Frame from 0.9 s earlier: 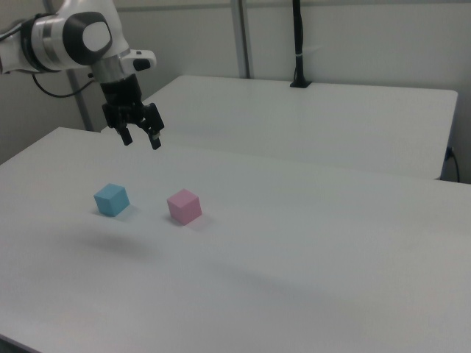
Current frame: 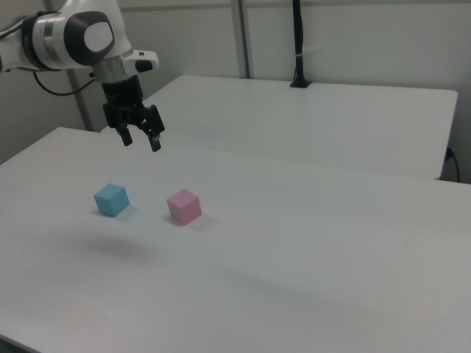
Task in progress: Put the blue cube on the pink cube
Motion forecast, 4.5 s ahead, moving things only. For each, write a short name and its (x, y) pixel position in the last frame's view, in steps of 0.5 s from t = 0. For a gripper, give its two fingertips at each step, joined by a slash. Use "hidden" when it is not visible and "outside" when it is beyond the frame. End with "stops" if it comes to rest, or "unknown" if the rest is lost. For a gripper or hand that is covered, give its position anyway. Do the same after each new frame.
blue cube: (112, 200) (112, 200) (112, 200) (112, 200) (116, 197) (143, 187) (180, 178) (180, 184) (180, 190) (180, 190)
gripper: (156, 150)/(130, 145) (154, 157)/(128, 152) (122, 180)/(96, 176) (112, 195)/(90, 189) (117, 206)/(100, 201) (152, 184)/(138, 181) (188, 184)/(172, 181) (187, 191)/(166, 187) (190, 172)/(163, 167) (162, 139)/(133, 135)

